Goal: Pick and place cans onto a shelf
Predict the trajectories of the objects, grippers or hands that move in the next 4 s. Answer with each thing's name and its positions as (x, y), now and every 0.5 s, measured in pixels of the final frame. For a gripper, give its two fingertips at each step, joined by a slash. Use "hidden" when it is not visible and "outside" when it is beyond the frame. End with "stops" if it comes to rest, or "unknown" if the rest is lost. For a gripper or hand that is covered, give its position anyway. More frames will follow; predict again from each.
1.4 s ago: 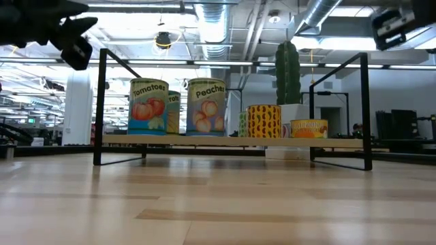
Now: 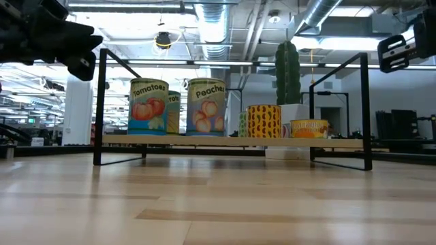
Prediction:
robot's left gripper: (102, 34)/(95, 28) (105, 46)/(99, 40) stops
robot's right gripper: (435, 4)/(427, 8) (435, 15)/(426, 19) stops

